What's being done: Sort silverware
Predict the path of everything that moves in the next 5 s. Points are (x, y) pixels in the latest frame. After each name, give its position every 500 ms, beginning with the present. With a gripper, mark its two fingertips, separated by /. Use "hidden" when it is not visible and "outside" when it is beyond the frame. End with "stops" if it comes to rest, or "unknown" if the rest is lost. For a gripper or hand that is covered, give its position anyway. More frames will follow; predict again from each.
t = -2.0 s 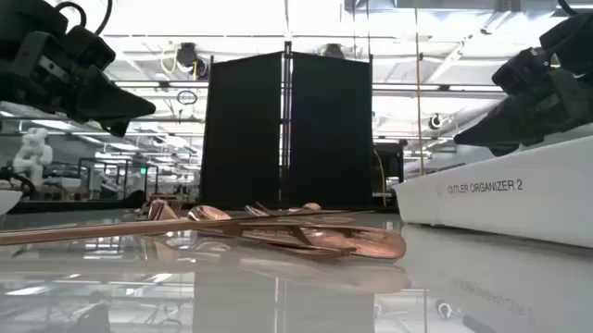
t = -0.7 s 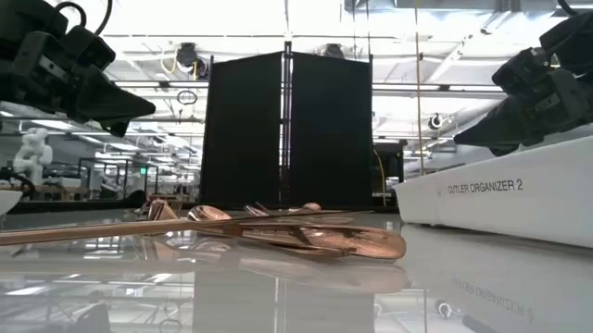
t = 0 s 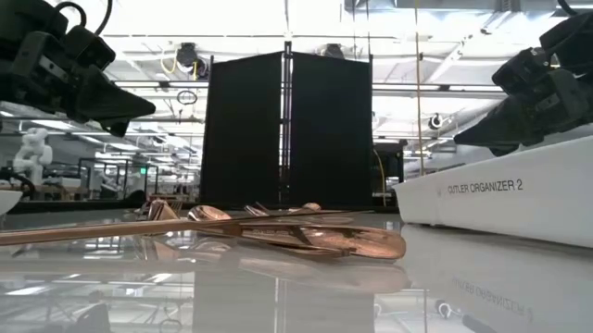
robot's left gripper: (152, 112)/(152, 112) (163, 115)/(163, 115) (165, 120)/(165, 120) (171, 82)/(171, 82) (175, 97)/(175, 97) (180, 79)/(180, 79) (192, 95)/(189, 89) (193, 96)/(188, 89) (191, 96)/(184, 89) stops
robot's right gripper: (455, 142)/(455, 142) (452, 135)/(452, 135) (443, 112)/(443, 112) (409, 79)/(411, 85) (341, 92)/(344, 95) (311, 114)/(308, 115) (274, 83)/(263, 91) (182, 25)/(171, 47) (102, 130)/(101, 142) (135, 234)/(132, 228) (165, 252)/(164, 249)

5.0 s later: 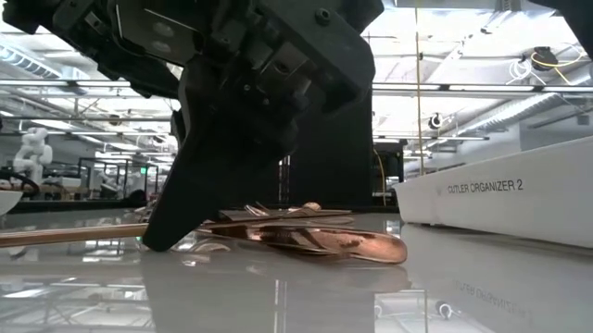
copper table knife: (165, 228) (158, 138) (320, 96) (438, 82) (525, 88) hidden hidden hidden hidden hidden hidden
robot's left gripper: (189, 98)/(182, 91) (186, 98)/(179, 91) (182, 97)/(173, 88) (201, 93)/(197, 85) (227, 78)/(226, 67) (237, 96)/(237, 87) (238, 82)/(236, 71) (239, 80)/(236, 70) (242, 69)/(239, 58) (243, 75)/(243, 62) (237, 119)/(240, 117)
robot's right gripper: (165, 252)/(164, 249) (117, 133)/(117, 135) (379, 116)/(376, 118) outside (552, 96)/(544, 95) (588, 153)/(580, 152) (585, 171)/(575, 171) outside/(568, 174) (496, 122)/(469, 122) (406, 126)/(401, 127) (325, 135)/(326, 136)

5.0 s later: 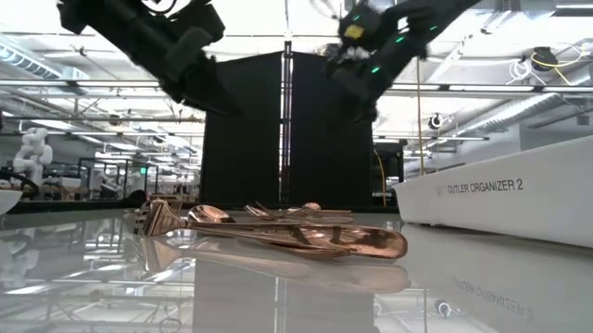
copper table knife: (296, 214) (296, 214) (296, 214) (296, 214) (296, 214) (296, 213) (294, 206) (290, 195) (297, 205) stops
robot's left gripper: (240, 117)/(243, 115) (225, 95)/(227, 92) stops
robot's right gripper: (321, 138)/(322, 139) (288, 178)/(295, 179) (283, 199)/(290, 199) (300, 205)/(304, 204) (322, 211)/(326, 211) (331, 225)/(333, 225) (330, 206)/(331, 206) (321, 185)/(321, 185) (341, 218)/(341, 218) (328, 215)/(330, 215) (311, 218)/(314, 218)

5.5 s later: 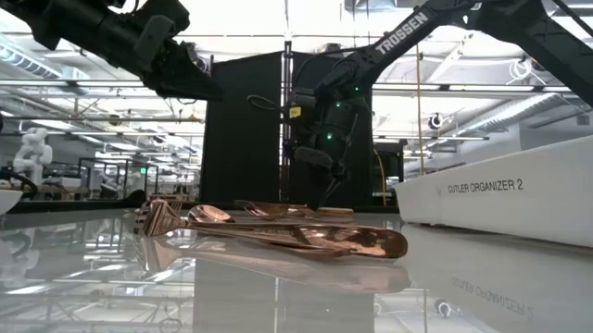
copper table knife: (295, 209) (304, 164) (389, 126) (469, 123) (530, 131) (539, 147) (547, 159) hidden hidden hidden hidden
robot's left gripper: (223, 97)/(224, 94) (223, 97)/(224, 94) (221, 101)/(222, 98) (221, 101)/(222, 98) (221, 100)/(222, 97) (230, 81)/(231, 76) (230, 81)/(231, 76) (230, 81)/(231, 76) (230, 80)/(232, 75) (218, 100)/(222, 93) (207, 131)/(214, 128)
robot's right gripper: (315, 222)/(315, 222) (311, 168)/(311, 168) (402, 127)/(402, 127) (481, 118)/(481, 118) (586, 105)/(586, 105) outside outside outside (547, 96)/(566, 107) (480, 98)/(485, 100) (461, 158)/(466, 159)

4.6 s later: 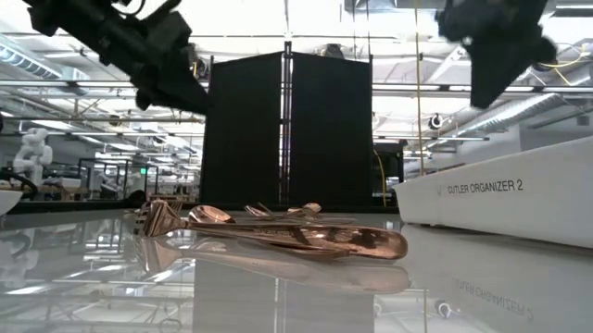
copper table knife: hidden hidden hidden hidden hidden hidden hidden (428, 171) (425, 150) (430, 125) (477, 130)
robot's left gripper: (209, 113)/(214, 107) (208, 139)/(215, 136) (225, 141)/(231, 137) (226, 140)/(231, 137) (226, 140)/(231, 137) (226, 140)/(231, 137) (227, 140)/(231, 137) (227, 140)/(231, 137) (227, 140)/(231, 137) (231, 135)/(235, 132) (238, 122)/(239, 117)
robot's right gripper: (476, 112)/(480, 113) (458, 166)/(463, 167) (450, 208)/(455, 208) (444, 210)/(451, 210) (446, 224)/(454, 224) (447, 224)/(448, 224) (435, 199)/(436, 199) (421, 174)/(422, 175) (408, 144)/(409, 145) (410, 123)/(411, 124) (449, 134)/(452, 136)

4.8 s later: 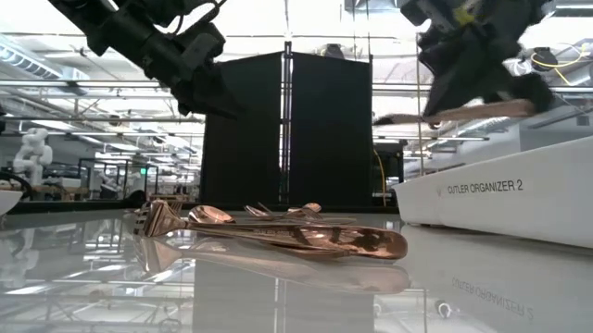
copper table knife: (454, 114) (512, 155) hidden hidden hidden hidden hidden hidden hidden hidden hidden
robot's left gripper: (242, 117)/(246, 112) (216, 143)/(214, 140) (206, 150)/(200, 147) (201, 148)/(194, 144) (198, 151)/(191, 148) (171, 157)/(175, 156) (151, 184)/(162, 183) (149, 205)/(161, 206) (157, 204)/(168, 204) (155, 205)/(166, 205) (151, 213)/(162, 215)
robot's right gripper: (430, 121)/(432, 122) (506, 160)/(510, 163) (585, 190)/(591, 192) outside (565, 187)/outside (436, 152)/(453, 165) (398, 120)/(405, 127) (409, 90)/(413, 97) (413, 96)/(417, 100) stops

